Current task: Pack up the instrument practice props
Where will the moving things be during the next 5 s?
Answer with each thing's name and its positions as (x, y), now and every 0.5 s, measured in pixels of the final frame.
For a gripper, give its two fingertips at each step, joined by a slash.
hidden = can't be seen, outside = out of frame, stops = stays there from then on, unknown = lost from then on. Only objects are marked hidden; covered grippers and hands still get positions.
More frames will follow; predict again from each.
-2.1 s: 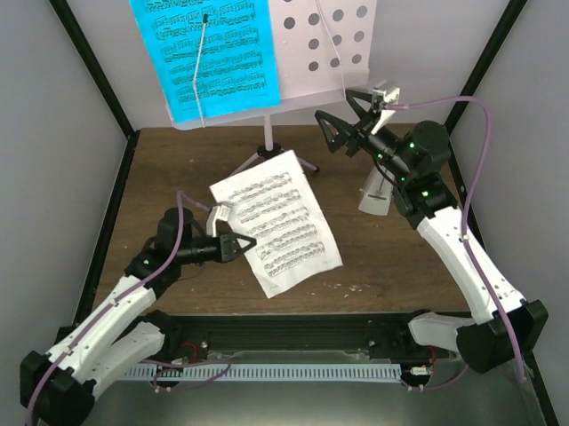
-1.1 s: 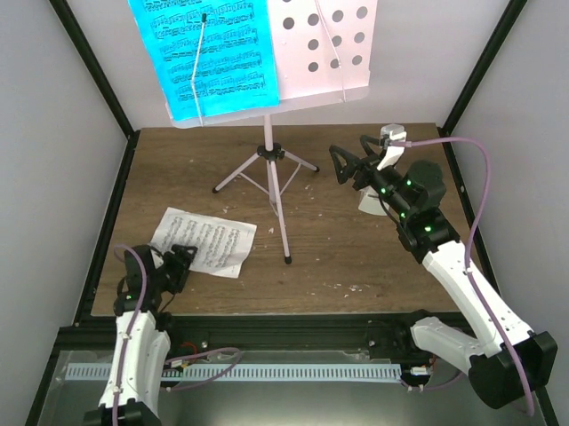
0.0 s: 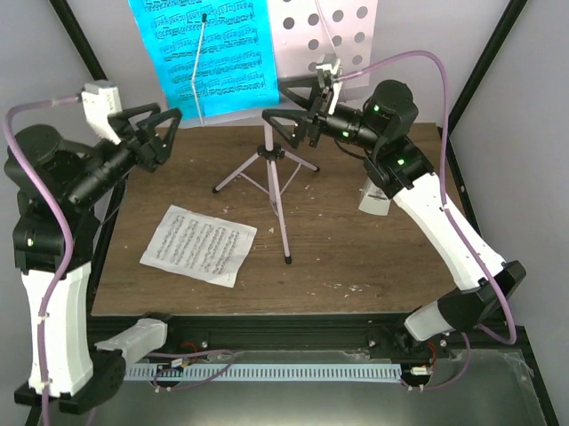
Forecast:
blue sheet music page: (208, 55) (208, 53) (208, 54) (209, 55) (210, 55) (212, 55) (223, 54) (256, 51) (354, 61) (336, 102) (311, 150)
pink music stand: (264, 92) (264, 91) (264, 91) (264, 91) (264, 91) (265, 91) (262, 92) (253, 94) (250, 95) (250, 101) (245, 107)
robot's left gripper: (158, 106)/(178, 111) (182, 90)/(200, 93) (195, 63)/(207, 65) (203, 67)/(203, 67) (172, 54)/(192, 59) (198, 58)/(207, 60) (203, 64)/(203, 64) (200, 69)/(200, 69) (185, 69)/(214, 82) (217, 119)/(232, 136) (220, 136)/(233, 155)
robot's right gripper: (263, 114)/(278, 87) (256, 92)/(273, 79) (255, 82)/(261, 77) (257, 74)/(257, 74) (258, 74)/(258, 74) (258, 76)/(258, 76) (260, 76)/(260, 76) (282, 76)/(282, 76) (397, 103)/(397, 103) (339, 165)/(339, 165) (313, 194)/(313, 194)

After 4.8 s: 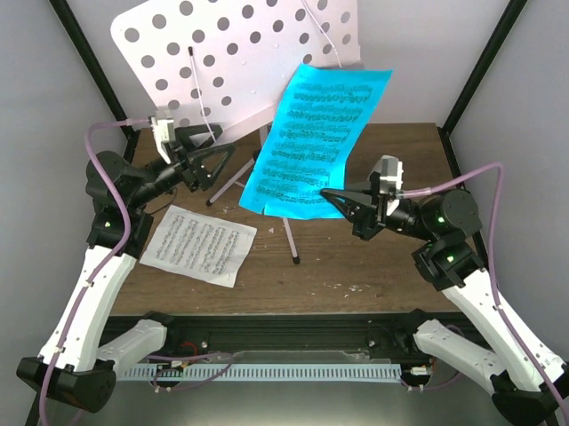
blue sheet music page: (312, 144) (309, 163) (295, 196) (300, 202) (293, 209) (271, 222) (262, 204) (271, 188) (280, 185) (283, 189) (269, 194)
robot's left gripper: (223, 131)/(235, 149) (218, 139)/(233, 160) (220, 123)/(237, 142) (191, 119)/(220, 136) (177, 162)/(203, 188) (192, 227)/(208, 234) (199, 234)/(212, 233) (231, 227)/(241, 223) (246, 217)/(255, 213) (259, 200)/(264, 198) (256, 199)/(256, 199)
robot's right gripper: (322, 189)/(322, 189) (303, 206)/(303, 206) (303, 205)/(303, 205) (305, 203)/(305, 203) (306, 198)/(306, 198) (270, 222)/(270, 222) (272, 232)/(272, 232) (309, 210)/(309, 210) (323, 204)/(323, 204) (325, 212)/(325, 212) (319, 210)/(336, 208)

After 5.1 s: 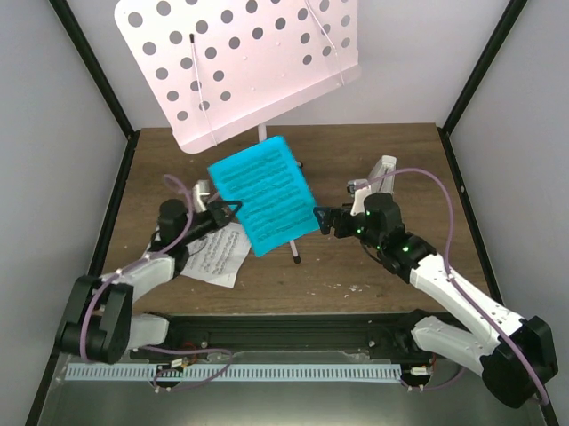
blue sheet music page: (264, 195) (184, 204) (179, 228) (181, 234) stops
pink music stand: (249, 102) (249, 102) (249, 102) (249, 102) (250, 102) (254, 104) (258, 107) (266, 109) (284, 112) stops
robot's left gripper: (241, 202)/(241, 202) (164, 225)/(164, 225) (158, 247)/(166, 231) (137, 215)/(158, 195) (245, 218)/(261, 214) (270, 195)/(287, 193) (281, 185)/(284, 186) (290, 205)/(292, 207) (296, 214)/(299, 218) (283, 214)/(290, 220) (283, 213)/(290, 217)
robot's right gripper: (316, 209)/(343, 206) (322, 207)/(352, 206) (325, 204)/(355, 202) (329, 200)/(359, 199) (339, 200)/(368, 204) (344, 202)/(373, 206) (356, 205)/(385, 209) (353, 205)/(382, 210) (322, 202)/(341, 208) (302, 182)/(310, 185) (300, 182)/(304, 184)

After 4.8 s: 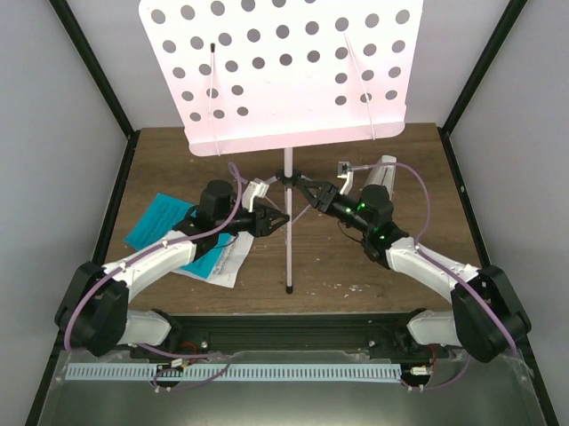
pink music stand: (284, 112) (284, 111) (284, 111) (282, 110) (278, 107) (277, 108) (276, 108) (275, 108) (275, 108) (274, 105) (273, 101)
robot's left gripper: (281, 214)/(289, 218) (285, 214)/(291, 218) (288, 216)/(293, 218) (292, 217)/(294, 218) (291, 214)/(293, 215) (290, 214)/(292, 215) (289, 215)/(291, 216) (288, 214)/(290, 215) (288, 214)/(290, 215) (288, 215)/(290, 216) (287, 210)/(290, 211)
robot's right gripper: (299, 183)/(304, 185) (304, 180)/(305, 180) (302, 182)/(308, 183) (300, 184)/(301, 184) (299, 182)/(299, 182) (297, 189)/(318, 166) (300, 179)/(313, 174) (293, 176)/(298, 178) (292, 181)/(294, 181) (293, 181)/(295, 179) (294, 173)/(297, 169)

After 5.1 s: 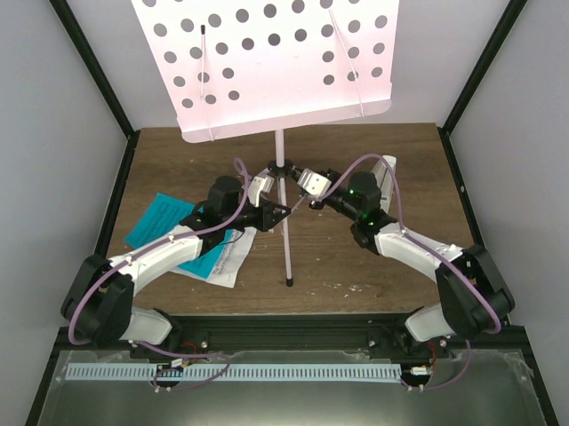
robot's right gripper: (294, 174)/(297, 168) (303, 182)/(326, 159) (297, 176)/(302, 190) (296, 169)/(298, 183) (295, 172)/(296, 182) (294, 176)/(294, 181) (293, 175)/(294, 180) (291, 178)/(292, 179) (294, 180)/(296, 179) (293, 182)/(294, 179) (297, 186)/(312, 165)

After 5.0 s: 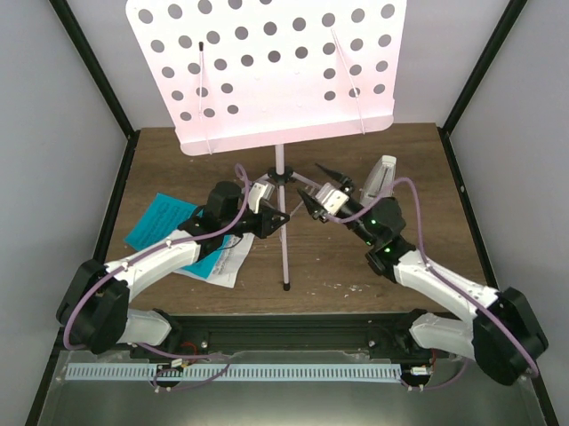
pink music stand: (274, 109) (273, 109) (273, 109) (272, 108) (272, 108) (271, 108) (271, 108) (260, 107) stops
robot's left gripper: (286, 216)/(288, 217) (285, 216)/(287, 218) (285, 217)/(287, 218) (285, 216)/(287, 217) (285, 216)/(287, 217) (277, 214)/(285, 217) (272, 208)/(284, 212) (273, 211)/(283, 214) (266, 209)/(275, 211) (263, 206)/(273, 207) (267, 204)/(275, 205)
robot's right gripper: (298, 187)/(316, 165) (305, 180)/(315, 179) (295, 175)/(297, 183) (291, 179)/(292, 184) (290, 182)/(290, 184) (296, 180)/(299, 186) (294, 158)/(295, 151) (276, 152)/(275, 140) (274, 145)/(274, 133) (272, 139)/(271, 128) (268, 131)/(266, 122)

